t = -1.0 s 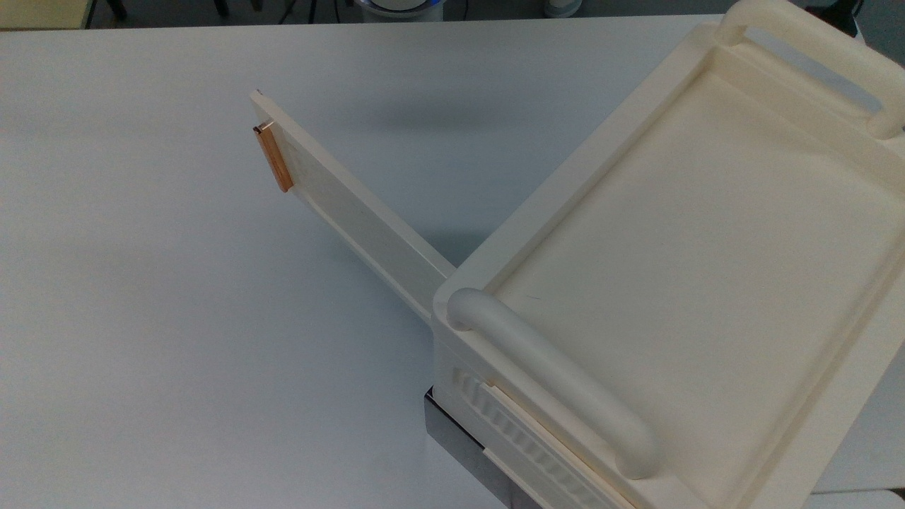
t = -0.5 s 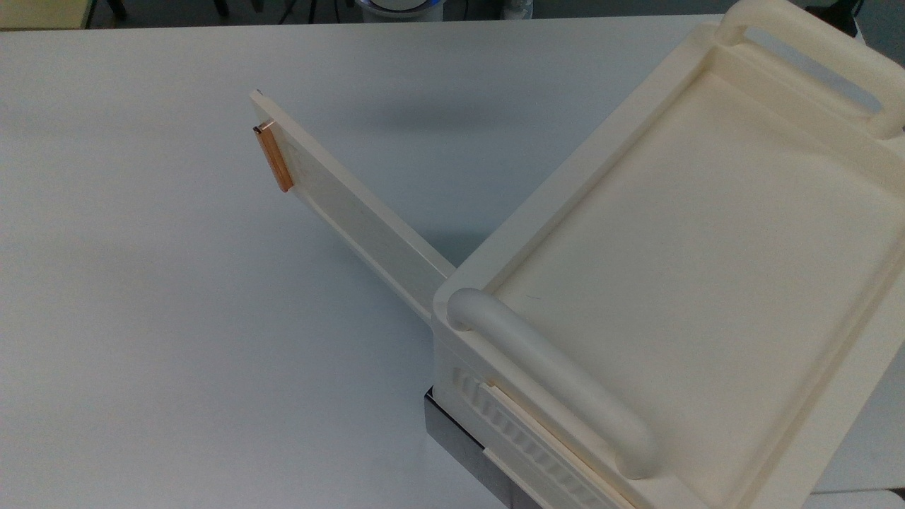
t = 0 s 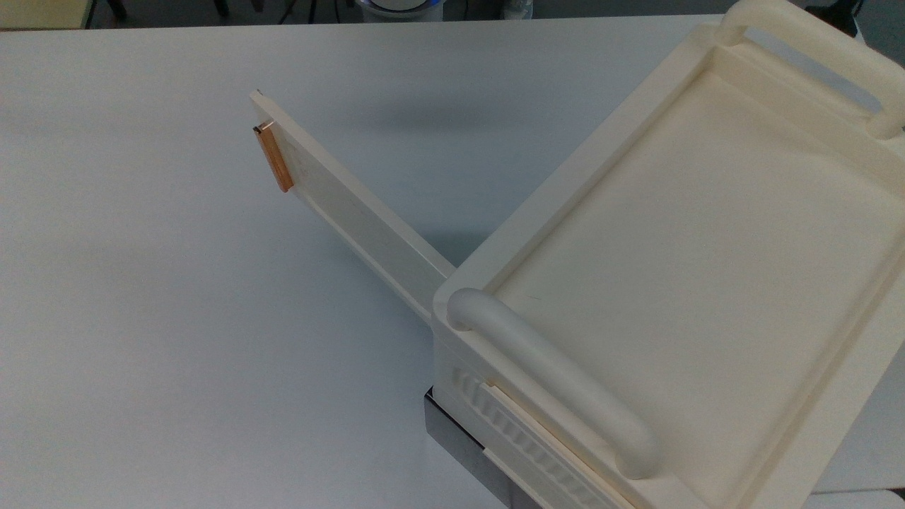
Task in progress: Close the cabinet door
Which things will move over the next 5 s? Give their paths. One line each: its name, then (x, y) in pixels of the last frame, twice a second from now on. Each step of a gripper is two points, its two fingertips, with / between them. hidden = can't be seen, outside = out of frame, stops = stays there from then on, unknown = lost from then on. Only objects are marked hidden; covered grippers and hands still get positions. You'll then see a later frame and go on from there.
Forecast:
cream cabinet door with copper handle: (355, 213) (355, 213) (355, 213) (355, 213) (355, 213) (355, 213) (355, 213) (380, 196) (452, 170) (518, 173) hidden
black two-finger gripper: outside outside (256, 14)/(262, 13) (265, 26)/(272, 25) (229, 61)/(240, 58) (167, 121)/(182, 117) (196, 197)/(210, 192) (285, 214)/(297, 210) (394, 217)/(405, 214) (477, 250)/(487, 245) (498, 277)/(507, 273)

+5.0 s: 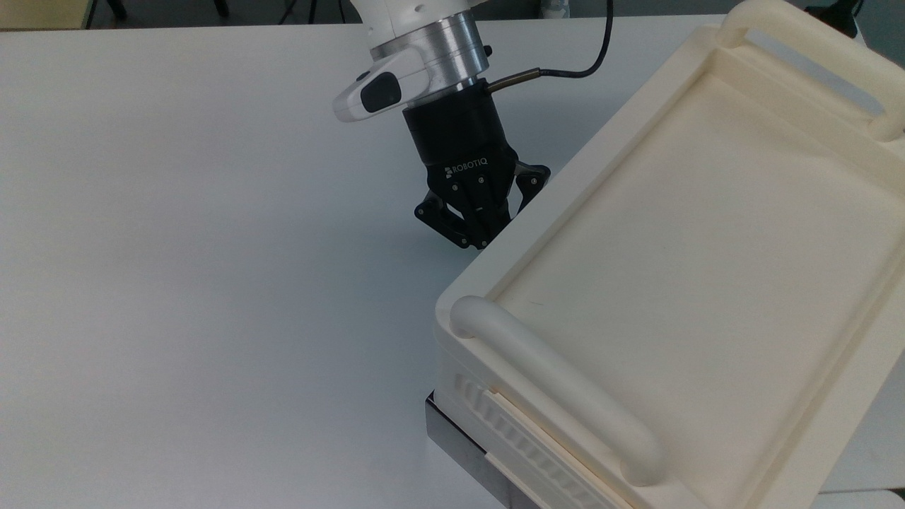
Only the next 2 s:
black two-finger gripper: (498, 277)/(508, 273) (485, 269)/(496, 264) (406, 178)/(454, 168) (298, 57)/(389, 51) outside

